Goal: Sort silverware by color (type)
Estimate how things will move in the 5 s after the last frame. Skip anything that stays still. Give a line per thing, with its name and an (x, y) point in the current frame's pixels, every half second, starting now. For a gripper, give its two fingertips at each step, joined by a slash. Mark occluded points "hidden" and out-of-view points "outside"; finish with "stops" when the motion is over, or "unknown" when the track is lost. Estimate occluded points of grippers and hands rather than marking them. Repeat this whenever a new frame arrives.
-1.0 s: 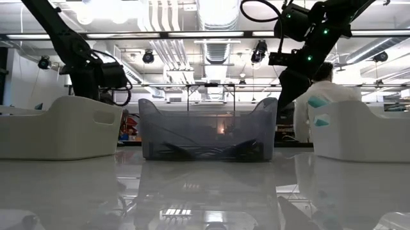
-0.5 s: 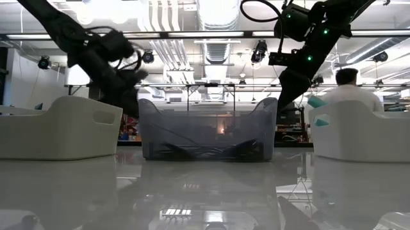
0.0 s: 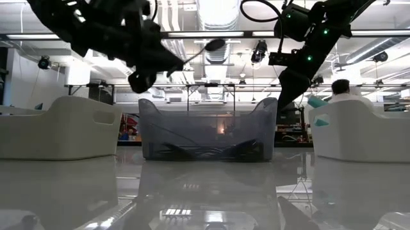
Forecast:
gray spoon: (200, 54) (204, 108) (206, 148) stops
translucent gray bin: (208, 133) (202, 132) (197, 131) stops
robot's left gripper: (182, 67)/(182, 66) (194, 93)/(194, 91) (197, 99)/(197, 96) (194, 50)/(194, 48) (151, 50)/(152, 48) (126, 61)/(126, 59) (114, 82)/(113, 81) (109, 87)/(110, 86) (107, 97)/(108, 96) (108, 97)/(109, 97) (111, 83)/(112, 83)
robot's right gripper: (277, 109)/(279, 107) (277, 109)/(279, 107) (276, 103)/(279, 102) (276, 53)/(277, 60) (289, 67)/(289, 73) (294, 66)/(295, 72) (295, 73)/(299, 79) (295, 73)/(299, 79) (297, 76)/(302, 80) stops

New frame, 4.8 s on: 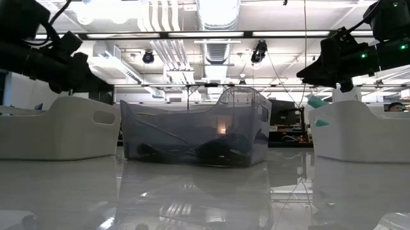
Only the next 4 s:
robot's left gripper: (110, 89)/(111, 89) (112, 78)/(113, 77) (106, 75)/(107, 73) (104, 69)/(105, 68) stops
robot's right gripper: (297, 76)/(302, 80) (297, 76)/(302, 81) (307, 77)/(311, 82) (313, 73)/(317, 78) stops

